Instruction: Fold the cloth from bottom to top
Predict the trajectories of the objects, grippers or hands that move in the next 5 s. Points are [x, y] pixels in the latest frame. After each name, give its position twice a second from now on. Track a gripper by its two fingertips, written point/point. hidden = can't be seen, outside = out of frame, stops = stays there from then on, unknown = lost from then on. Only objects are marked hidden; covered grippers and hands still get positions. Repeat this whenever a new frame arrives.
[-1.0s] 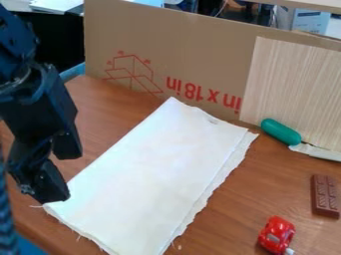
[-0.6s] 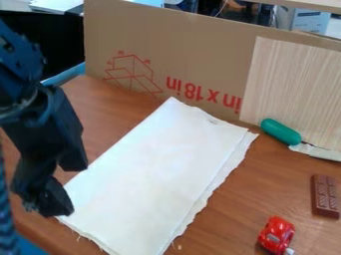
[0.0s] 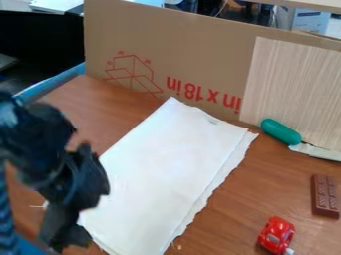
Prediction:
white cloth: [154, 179] [154, 179] [154, 179] [154, 179] [154, 179] [154, 179] [154, 179] [154, 179] [154, 179] [148, 184] [140, 192]
black robot gripper: [85, 244]/[98, 200] [93, 251]/[105, 209] [87, 253]/[100, 211] [83, 253]/[97, 212] [79, 253]/[94, 213] [79, 252]/[94, 213] [83, 247]/[97, 209] [89, 236]/[100, 205] [92, 229]/[99, 213] [83, 232]/[87, 225] [73, 240]/[77, 233]

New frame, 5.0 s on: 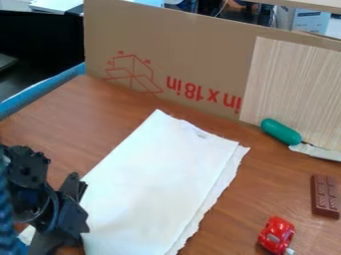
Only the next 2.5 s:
white cloth: [140, 192] [143, 189] [155, 173] [160, 159] [165, 150] [168, 143]
black robot gripper: [73, 240]/[77, 233] [80, 215]/[85, 210] [98, 170]/[106, 166] [113, 138]/[121, 135] [126, 121]/[133, 117] [135, 106]/[142, 103]

